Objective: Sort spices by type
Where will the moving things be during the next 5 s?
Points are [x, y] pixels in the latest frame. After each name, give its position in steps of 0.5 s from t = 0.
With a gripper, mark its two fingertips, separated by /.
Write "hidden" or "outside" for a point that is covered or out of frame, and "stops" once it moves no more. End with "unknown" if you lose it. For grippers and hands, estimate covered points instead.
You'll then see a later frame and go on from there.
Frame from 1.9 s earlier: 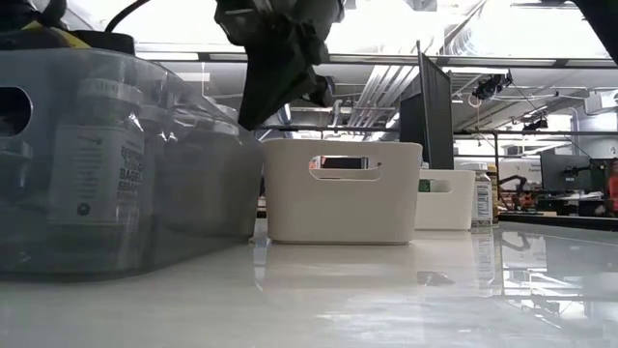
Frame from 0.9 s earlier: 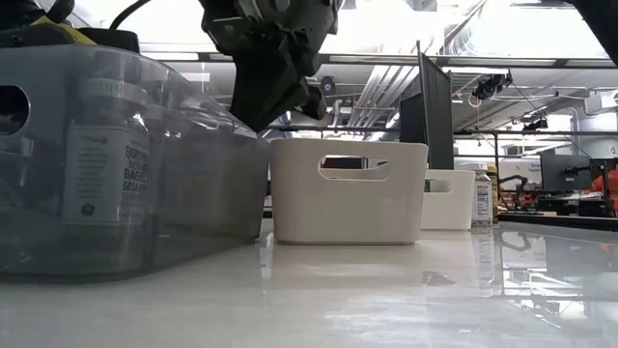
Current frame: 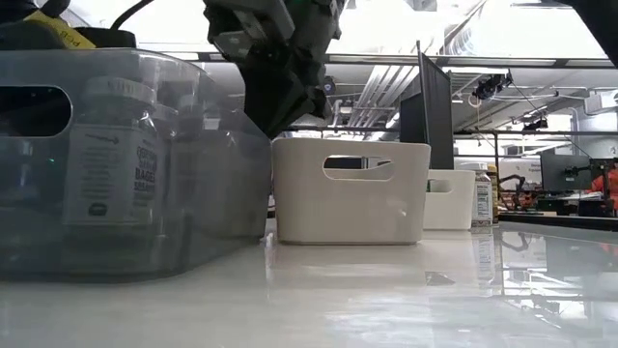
robot's left gripper: [98, 178]/[98, 178] [50, 176]/[50, 176] outside [173, 89]/[173, 89] [179, 106]/[192, 102] [152, 142]/[177, 143] [145, 150]/[172, 152] [145, 152]/[173, 152] [144, 166]/[172, 167] [143, 167]/[169, 168] [153, 163]/[169, 163]
robot's right gripper: [245, 156]/[245, 156] [294, 106]/[294, 106] [383, 88]/[383, 88] [408, 67]/[408, 67] [384, 95]/[390, 102] [378, 103]/[389, 118] [374, 100]/[386, 117] [369, 109]/[383, 124] [367, 117]/[382, 131] stops

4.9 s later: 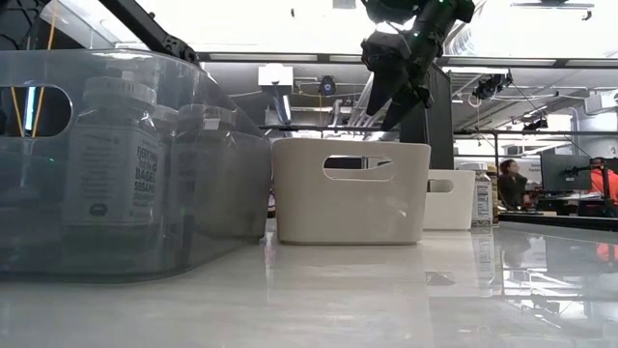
brown spice can with yellow lid: hidden hidden [286, 69] [291, 129] [294, 155] [301, 155] [303, 164] [303, 177] [303, 185] stops
robot's left gripper: [150, 166]/[167, 167] [203, 95]/[216, 89] [270, 45]/[275, 29] [285, 99]/[282, 92] [288, 123]/[282, 117] [299, 120]/[294, 112] [299, 125]/[294, 117] [299, 140]/[294, 133] [301, 99]/[298, 87] [293, 8]/outside [256, 30]/outside
robot's right gripper: [368, 117]/[382, 131] [393, 70]/[407, 86] [404, 48]/[419, 69] [394, 21]/[413, 51] [394, 19]/[412, 49] [394, 19]/[412, 49] [394, 19]/[412, 49] [394, 19]/[412, 49] [394, 19]/[412, 49] [422, 68]/[435, 82] [453, 115]/[462, 116]

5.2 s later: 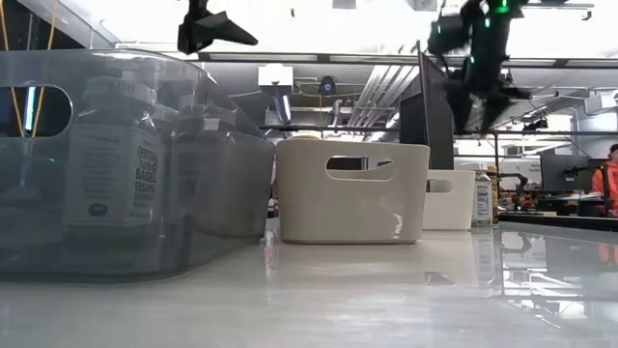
brown spice can with yellow lid: [489, 195] [489, 195] [489, 195] [492, 195] [492, 195] [487, 163] [481, 123] [419, 77] [376, 89] [361, 141] [355, 171]
robot's left gripper: [255, 29]/outside [254, 21]/outside [252, 24]/outside [246, 31]/outside [245, 31]/outside [245, 31]/outside [245, 30]/outside [243, 31]/outside [231, 44]/[239, 2] [227, 48]/[235, 7] [227, 48]/[235, 8]
robot's right gripper: [458, 137]/[480, 138] [462, 153]/[493, 155] [462, 166]/[495, 166] [470, 177]/[504, 174] [470, 193]/[502, 188] [486, 187]/[509, 181] [467, 120]/[488, 125] [378, 20]/[387, 50] [364, 72]/[368, 91] [352, 135]/[352, 141] [349, 153]/[345, 156]

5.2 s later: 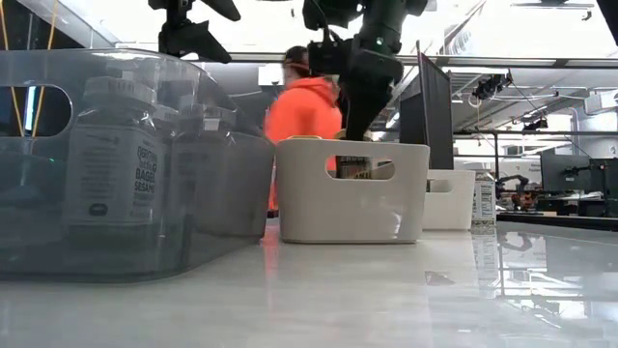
brown spice can with yellow lid: [353, 177] [345, 165] [343, 171] [348, 177] [350, 176] [348, 181] [347, 187] stops
robot's left gripper: [227, 48]/[235, 8] [229, 49]/[237, 11] [229, 50]/[237, 12] [227, 53]/[235, 17] [228, 53]/[236, 17] [227, 53]/[236, 17] [228, 53]/[235, 17] [186, 36]/outside [187, 19]/outside [198, 27]/outside [211, 16]/outside
robot's right gripper: [346, 150]/[342, 152] [342, 133]/[337, 137] [338, 148]/[333, 150] [346, 152]/[343, 153] [341, 148]/[334, 151] [340, 149]/[332, 149] [351, 114]/[337, 127] [382, 42]/[373, 73] outside outside outside

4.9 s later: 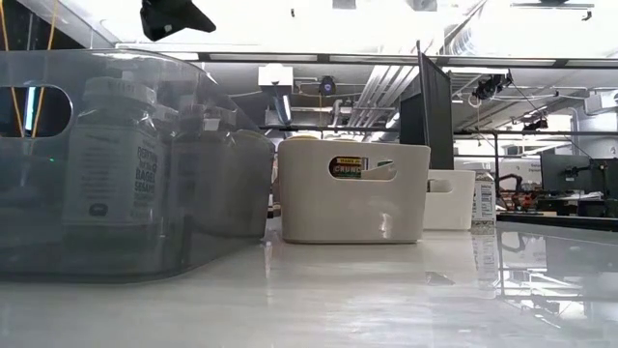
brown spice can with yellow lid: hidden hidden hidden hidden [593, 12] [361, 42] [334, 78] [344, 88] [378, 160] [370, 181] [366, 184]
robot's left gripper: [212, 15]/outside [211, 16]/outside [211, 16]/outside [211, 16]/outside outside outside outside [243, 53]/[249, 3] [237, 40]/outside [238, 41]/outside [204, 31]/outside
robot's right gripper: outside outside outside outside outside [396, 18]/[397, 56] [365, 41]/[369, 73] [359, 65]/[370, 88] [401, 138]/[416, 150] [398, 140]/[419, 155] [411, 99]/[424, 123]

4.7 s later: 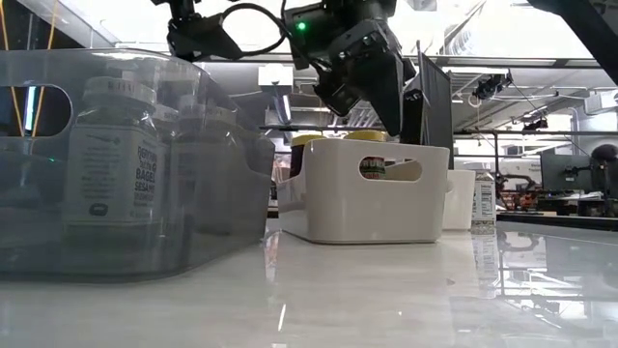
brown spice can with yellow lid: hidden hidden hidden hidden hidden hidden hidden hidden hidden [207, 19] [297, 77]
robot's left gripper: [238, 42]/outside [189, 4]/outside outside outside outside outside outside outside outside outside [318, 46]/[313, 26]
robot's right gripper: [399, 139]/[419, 155] [404, 69]/[417, 88] [402, 43]/[417, 58] [404, 38]/[417, 55] [403, 35]/[419, 53] [401, 35]/[419, 53] [401, 35]/[419, 53] [401, 35]/[419, 53] [409, 37]/[425, 54] outside/[450, 14] outside/[451, 14]

